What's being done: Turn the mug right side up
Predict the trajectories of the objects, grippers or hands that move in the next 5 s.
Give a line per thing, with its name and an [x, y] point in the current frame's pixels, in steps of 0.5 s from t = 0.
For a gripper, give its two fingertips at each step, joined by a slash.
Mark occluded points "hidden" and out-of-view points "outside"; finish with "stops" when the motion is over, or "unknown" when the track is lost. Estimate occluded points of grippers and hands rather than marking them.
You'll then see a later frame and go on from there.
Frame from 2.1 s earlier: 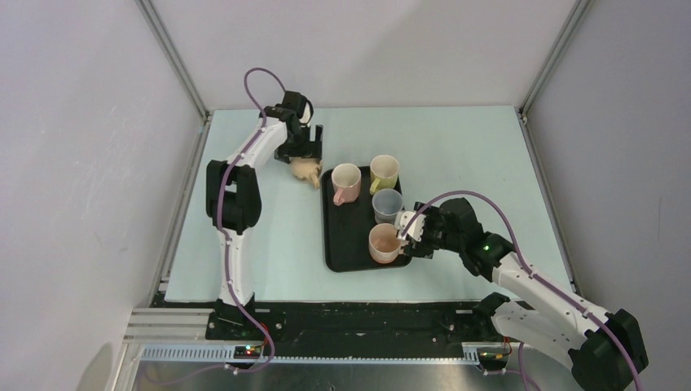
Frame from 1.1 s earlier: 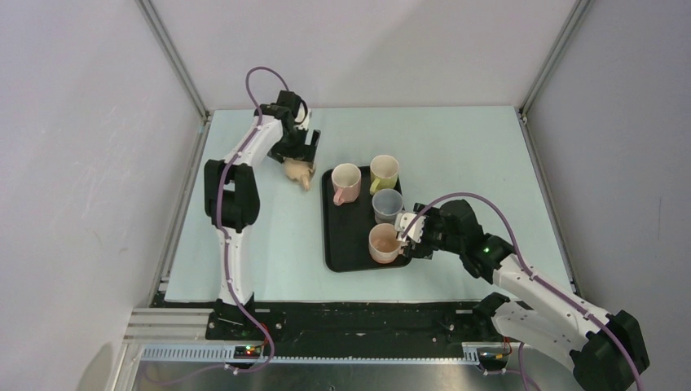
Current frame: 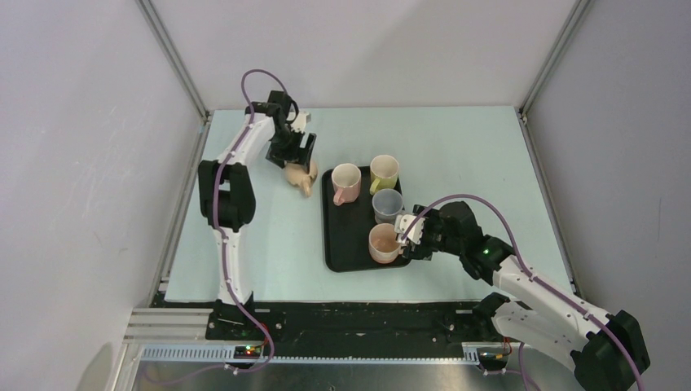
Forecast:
tan round mug: [300, 173] [301, 173] [302, 174] [302, 174] [302, 173] [302, 173] [303, 172] [304, 171] [309, 159] [322, 120] [334, 100]
robot's left gripper: [286, 167]/[309, 172] [280, 179]/[305, 184] [279, 181]/[304, 186] [288, 189]/[301, 192] [289, 181]/[301, 184] [288, 186]/[301, 189] [294, 189]/[297, 189] [296, 186]/[297, 186] [298, 171]/[299, 171] [311, 138]/[312, 138] [329, 124]/[330, 124]
robot's right gripper: [407, 243]/[413, 216] [407, 242]/[414, 215] [407, 242]/[414, 215] [407, 243]/[413, 216] [407, 243]/[413, 216] [406, 244]/[412, 217] [406, 244]/[412, 217] [404, 241]/[411, 213] [394, 222]/[405, 191] [373, 188]/[385, 164] [361, 166]/[369, 155]

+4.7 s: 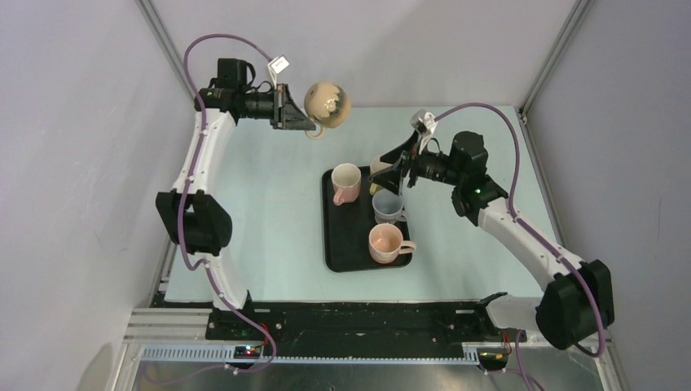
tan round mug: [327, 105] [337, 98] [363, 95] [363, 100] [379, 114] [381, 116] [375, 122] [365, 136] [356, 154] [339, 186] [331, 205]
robot's left gripper: [316, 127]/[316, 127] [334, 118]/[335, 117] [357, 120]/[357, 120] [358, 131]/[358, 131] [371, 141]/[371, 141] [374, 144]/[374, 144] [371, 147]/[371, 148] [348, 151]/[355, 152] [328, 157]/[337, 159] [303, 166]/[317, 169] [274, 175]/[295, 182]
robot's right gripper: [368, 177]/[379, 159] [363, 158]/[369, 149] [368, 152]/[373, 145] [372, 147]/[374, 140] [373, 146]/[374, 140] [372, 148]/[372, 147] [373, 152]/[373, 151] [371, 158]/[373, 158] [362, 175]/[364, 174] [346, 212]/[348, 210] [344, 223]/[346, 220]

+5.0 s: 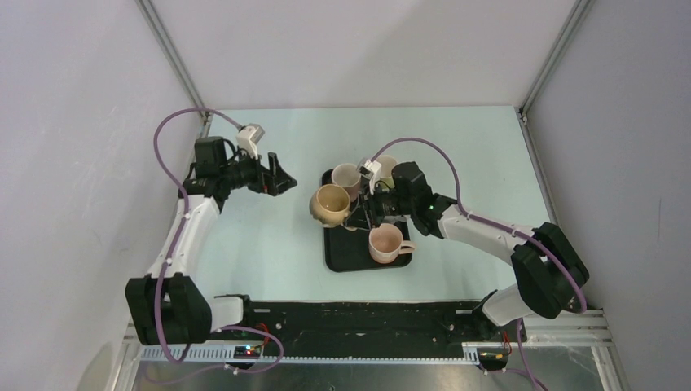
tan round mug: [330, 205] [335, 207] [336, 208] [340, 208] [345, 207] [348, 205] [347, 201] [344, 201] stops
robot's left gripper: [275, 174]/[296, 181] [257, 184]/[282, 193] [252, 187]/[279, 195] [252, 187]/[279, 195] [253, 188]/[280, 196] [254, 188]/[280, 196] [255, 188]/[281, 196] [257, 189]/[282, 197] [258, 190]/[283, 198] [259, 191]/[284, 199] [249, 186]/[276, 196]
robot's right gripper: [344, 223]/[346, 220] [346, 225]/[349, 222] [346, 226]/[350, 223] [349, 235]/[353, 233] [356, 224]/[361, 223] [355, 222]/[359, 220] [355, 216]/[359, 215] [352, 217]/[356, 216] [346, 222]/[355, 217] [330, 210]/[352, 190] [404, 159]/[436, 139]

